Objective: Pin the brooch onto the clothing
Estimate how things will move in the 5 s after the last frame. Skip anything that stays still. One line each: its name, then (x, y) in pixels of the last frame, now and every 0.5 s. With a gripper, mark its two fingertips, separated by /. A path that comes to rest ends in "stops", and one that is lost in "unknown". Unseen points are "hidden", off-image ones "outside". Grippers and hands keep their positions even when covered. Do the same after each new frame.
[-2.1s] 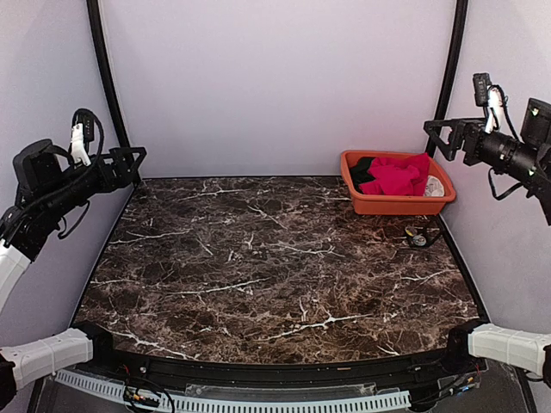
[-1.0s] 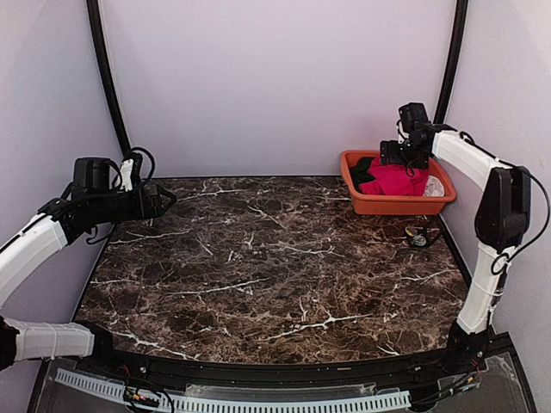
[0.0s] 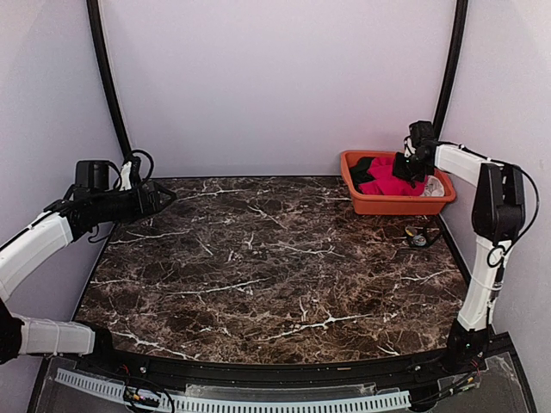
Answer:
red T-shirt: (395, 178) (304, 122) (306, 251) (309, 293) (310, 291) (310, 291) (306, 286) (256, 273) (240, 299) stops
robot's left gripper: (154, 206)/(175, 196) (152, 205)/(173, 194) (142, 199)/(165, 188) (178, 212)/(203, 208) (257, 247)/(285, 251) (280, 254)/(299, 255) (285, 233)/(286, 233) (236, 201)/(237, 201) (251, 290)/(251, 291) (243, 267)/(266, 287) (164, 267)/(199, 267)
robot's right gripper: (395, 173)/(397, 173) (319, 76)/(321, 76) (307, 165)/(312, 163) (321, 203)/(351, 191) (352, 193)/(387, 183) (359, 195)/(395, 186) (346, 199)/(381, 189) (324, 190)/(355, 178) (303, 210)/(328, 196) (301, 216)/(325, 200) (290, 244)/(314, 226)

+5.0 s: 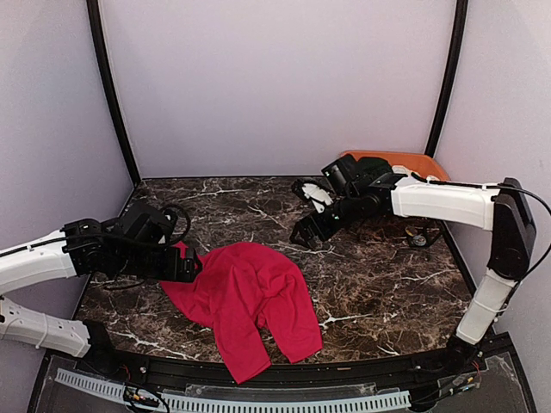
red T-shirt: (243, 299) (243, 299) (243, 299) (243, 299) (249, 290) (251, 264) (250, 249) (251, 251) stops
robot's left gripper: (166, 265)/(201, 266) (150, 304)/(183, 296) (173, 306)/(195, 296) (185, 298)/(186, 298) (172, 277)/(173, 277) (154, 185)/(155, 185) (169, 209)/(193, 210) (199, 190)/(234, 193) (258, 264)/(289, 280) (257, 288)/(275, 299) (236, 301)/(237, 302)
robot's right gripper: (291, 240)/(315, 223) (298, 285)/(321, 266) (296, 292)/(320, 275) (299, 287)/(310, 279) (304, 278)/(305, 278) (334, 198)/(335, 197) (328, 230)/(345, 202) (339, 209)/(368, 185) (348, 206)/(381, 185) (346, 208)/(378, 188) (338, 210)/(369, 188)

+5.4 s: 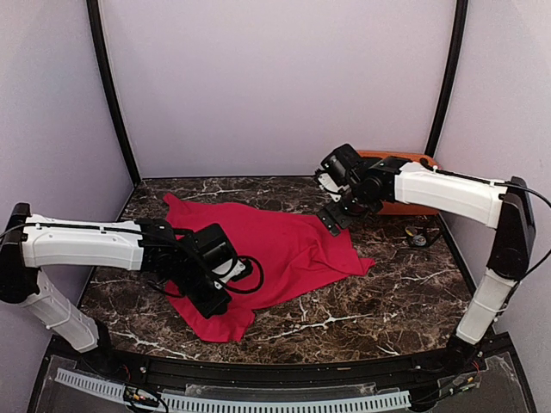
red T-shirt: (251, 258) (249, 261) (248, 263) (248, 263) (246, 265) (250, 263) (250, 263) (250, 263) (250, 263) (251, 264) (257, 267)
robot's left gripper: (223, 309)/(224, 311) (204, 304)/(206, 306) (164, 232)/(196, 240) (192, 261)/(222, 272) (191, 277)/(216, 291) (179, 285)/(202, 298) (167, 276)/(199, 291) (191, 240)/(225, 249) (198, 243)/(232, 251) (192, 239)/(226, 248) (181, 231)/(215, 240)
robot's right gripper: (328, 223)/(356, 200) (318, 215)/(345, 198) (299, 209)/(325, 193) (299, 228)/(321, 215) (310, 221)/(312, 220) (312, 184)/(313, 183) (315, 221)/(339, 200) (318, 256)/(340, 234) (316, 292)/(335, 276) (318, 287)/(322, 284) (330, 309)/(331, 308)

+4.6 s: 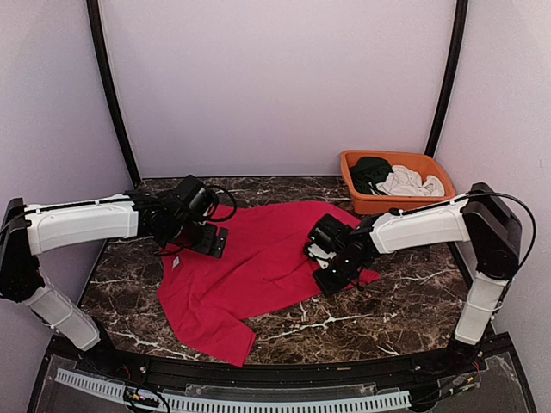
red T-shirt: (251, 264) (260, 269) (268, 274) (275, 278) stops
robot's left gripper: (189, 235)/(224, 244) (178, 230)/(212, 240) (182, 207)/(214, 219) (204, 223)/(220, 239) (211, 228)/(219, 243) (211, 235)/(216, 244) (213, 238)/(216, 243) (215, 239)/(215, 240) (212, 230)/(212, 230) (196, 223)/(205, 238) (200, 228)/(207, 239)
robot's right gripper: (323, 289)/(324, 289) (334, 318)/(335, 317) (314, 307)/(341, 285) (288, 192)/(311, 173) (284, 225)/(288, 197) (289, 238)/(292, 215) (292, 238)/(294, 224) (293, 235)/(293, 234) (293, 222)/(293, 222) (296, 227)/(296, 226) (298, 228)/(298, 227)

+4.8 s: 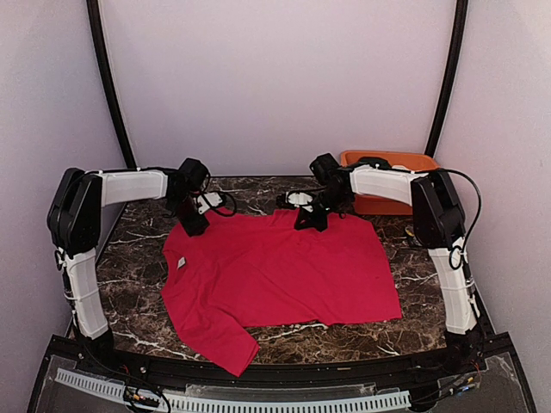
robot's left gripper: (194, 221)/(202, 233) (204, 234)/(207, 239) (203, 236)/(204, 236) (203, 233)/(203, 234) (202, 233)/(202, 233) (201, 232)/(202, 233) (201, 232)/(201, 233) (200, 232)/(200, 232) (200, 230)/(200, 230) (200, 230)/(201, 230) (195, 225)/(201, 235)
robot's right gripper: (297, 228)/(297, 227) (298, 227)/(298, 226) (299, 228)/(299, 228) (298, 230)/(298, 228) (319, 237)/(321, 223) (333, 230)/(336, 217) (336, 234)/(338, 223) (337, 229)/(337, 228) (340, 216)/(340, 215) (343, 219)/(343, 218) (341, 223)/(345, 209)

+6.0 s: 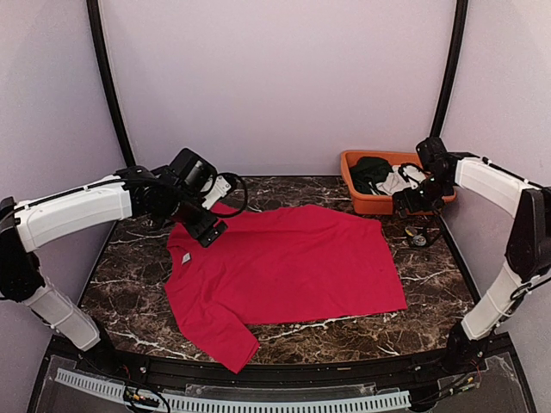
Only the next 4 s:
robot's right gripper: (393, 214)/(421, 207) (396, 225)/(422, 218) (400, 225)/(423, 219) (402, 225)/(422, 221) (399, 227)/(420, 225) (402, 219)/(424, 221) (403, 215)/(422, 220) (401, 221)/(419, 226) (400, 223)/(418, 227)

